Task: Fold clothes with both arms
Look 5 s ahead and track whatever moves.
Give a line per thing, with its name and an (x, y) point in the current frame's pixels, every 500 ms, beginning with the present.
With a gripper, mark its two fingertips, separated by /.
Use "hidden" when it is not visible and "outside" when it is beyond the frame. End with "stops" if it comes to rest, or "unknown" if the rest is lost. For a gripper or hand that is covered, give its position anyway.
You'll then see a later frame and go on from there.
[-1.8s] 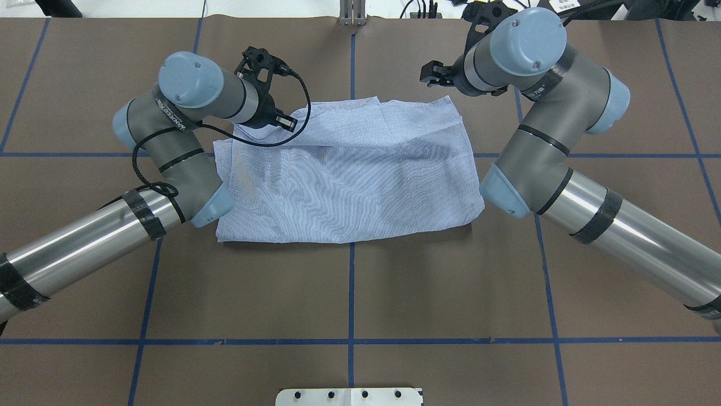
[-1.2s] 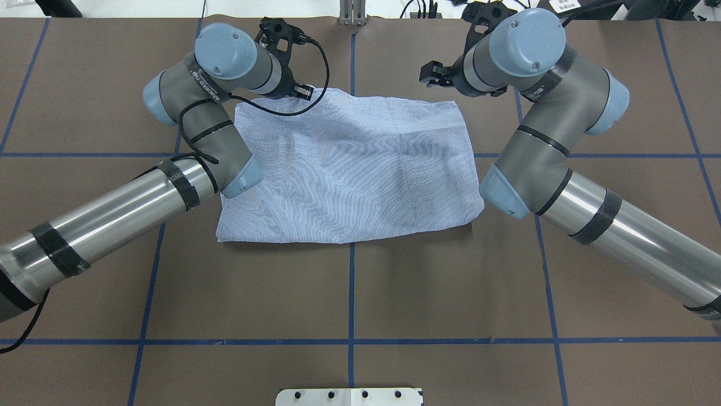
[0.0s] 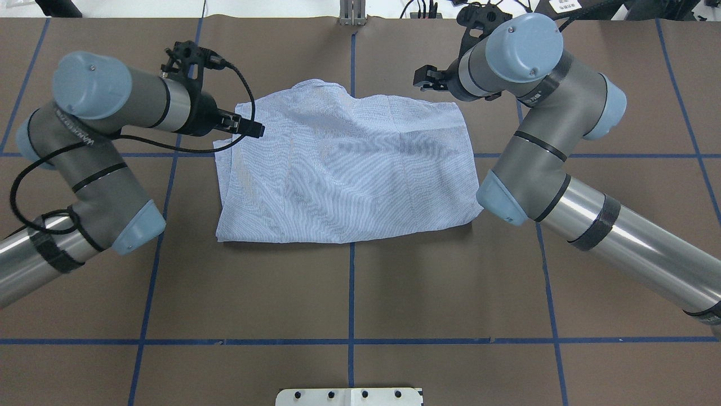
light blue striped shirt: (347, 168) (347, 168) (347, 168) (347, 168) (344, 167) (342, 166) (303, 156) (294, 139) stops
robot's left gripper: (225, 124)/(261, 135) (210, 196)/(247, 201) (216, 226)/(250, 228) (220, 232)/(249, 234) (236, 234)/(241, 234) (205, 215)/(205, 215) (175, 106)/(175, 106) (206, 41)/(207, 42) (201, 35)/(230, 44) (160, 70)/(199, 75) (162, 166)/(202, 157)
robot's right gripper: (424, 87)/(465, 95) (423, 89)/(465, 97) (423, 89)/(465, 97) (423, 89)/(465, 97) (424, 89)/(465, 97) (424, 89)/(465, 97) (424, 90)/(465, 97) (423, 90)/(465, 98) (399, 100)/(439, 112) (359, 134)/(398, 151) (346, 154)/(385, 170)

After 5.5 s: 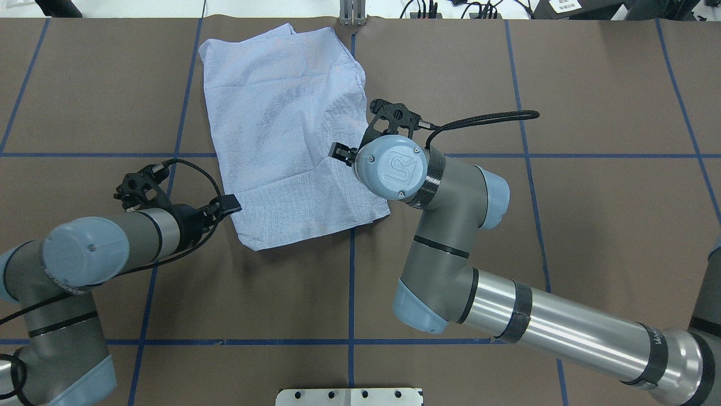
robot's left gripper: (208, 225)/(240, 204) (248, 240)/(271, 220) (260, 233)/(261, 232) stops
robot's right gripper: (346, 156)/(385, 171) (347, 156)/(386, 172) (344, 159)/(383, 175) (341, 172)/(370, 196) (342, 189)/(364, 211) (340, 197)/(362, 217) (334, 197)/(353, 215) (339, 201)/(349, 211) (342, 201)/(362, 215) (343, 215)/(370, 235) (342, 215)/(365, 233)

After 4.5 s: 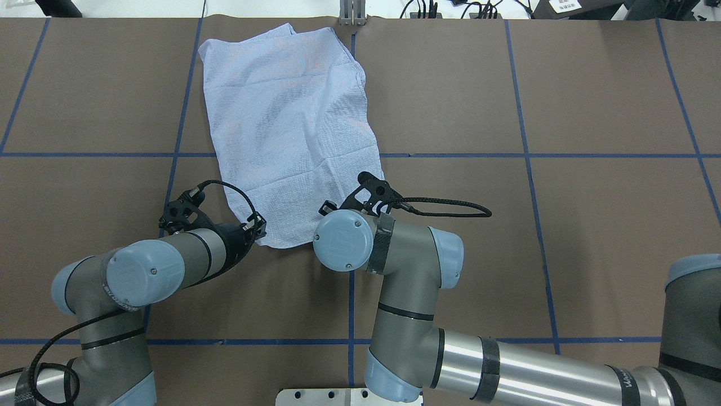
light blue striped shirt: (293, 136) (293, 136) (293, 136) (293, 136) (293, 136) (293, 136) (292, 135) (307, 157) (323, 192) (330, 201) (327, 185)
robot's left gripper: (262, 232)/(263, 231) (263, 231)/(263, 231) (263, 231)/(264, 231) (263, 231)/(264, 231) (263, 232)/(264, 231) (265, 231)/(266, 230) (274, 228)/(275, 228) (291, 246)/(292, 245) (303, 269)/(304, 268) (296, 261)/(297, 260) (282, 201)/(283, 200)
robot's right gripper: (343, 216)/(370, 235) (342, 215)/(365, 233) (339, 214)/(361, 231) (337, 212)/(355, 227) (338, 212)/(348, 221) (340, 209)/(341, 210) (348, 204)/(349, 205) (367, 245)/(368, 246) (371, 287)/(372, 288) (375, 263)/(376, 264) (358, 199)/(359, 200)

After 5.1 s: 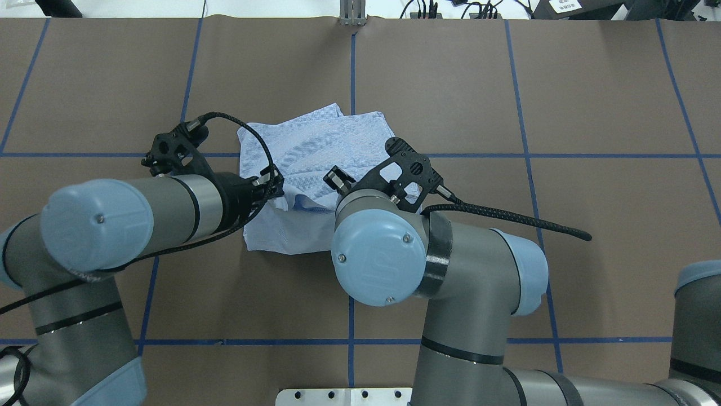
light blue striped shirt: (327, 183) (323, 176) (311, 155) (311, 150) stops
robot's left gripper: (279, 192)/(280, 191) (272, 136)/(273, 136) (261, 111)/(262, 110) (257, 111)/(258, 111) (262, 103)/(265, 102) (243, 94)/(270, 88) (169, 102)/(211, 107) (17, 93)/(62, 113) outside outside outside
robot's right gripper: (357, 192)/(359, 194) (336, 151)/(338, 152) (326, 122)/(327, 123) (334, 120)/(335, 121) (333, 116)/(336, 118) (326, 85)/(359, 103) (404, 75)/(450, 87) (566, 85)/(619, 84) outside outside outside

